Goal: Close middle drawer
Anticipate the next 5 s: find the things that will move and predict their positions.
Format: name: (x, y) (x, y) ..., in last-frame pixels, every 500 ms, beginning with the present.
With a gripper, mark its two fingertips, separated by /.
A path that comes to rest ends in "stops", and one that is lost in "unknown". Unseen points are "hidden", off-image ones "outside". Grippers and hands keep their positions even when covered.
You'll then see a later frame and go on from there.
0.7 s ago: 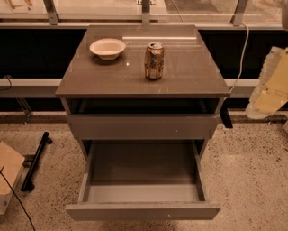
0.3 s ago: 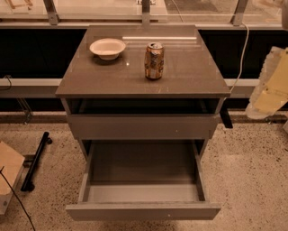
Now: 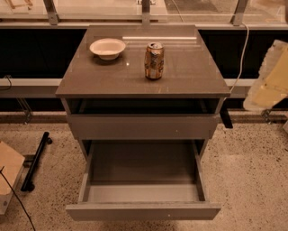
robot gripper: (247, 107)/(258, 0) (239, 103)/(244, 27) (234, 102)/(234, 65) (231, 101)/(229, 92) (220, 113)/(217, 106) (209, 135)/(208, 129) (204, 143)/(202, 137) (197, 159)/(195, 153) (194, 172)/(192, 166) (194, 182)/(192, 177) (194, 189)/(192, 184)

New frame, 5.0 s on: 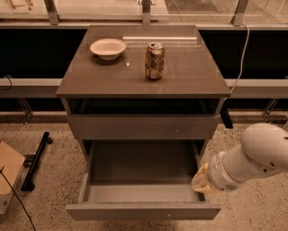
gray drawer: (144, 180) (144, 180) (144, 180) (144, 180) (144, 179) (144, 179) (144, 175) (144, 167) (144, 157) (144, 151) (144, 150)
robot gripper: (194, 189)/(192, 184) (191, 203)/(190, 198) (189, 213)/(188, 208) (188, 222)/(187, 217) (186, 223)/(185, 218) (183, 219)/(183, 215) (180, 214)/(180, 210) (178, 208)/(178, 205) (176, 197)/(176, 194) (173, 188)/(173, 184) (170, 185)/(170, 182)

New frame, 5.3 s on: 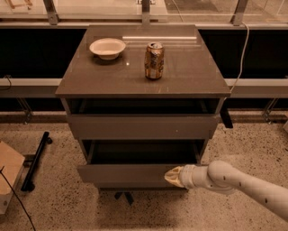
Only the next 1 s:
gray drawer: (144, 150) (144, 145) (144, 142)
robot gripper: (165, 178)/(165, 175) (162, 173)/(163, 170) (162, 174)/(162, 170)

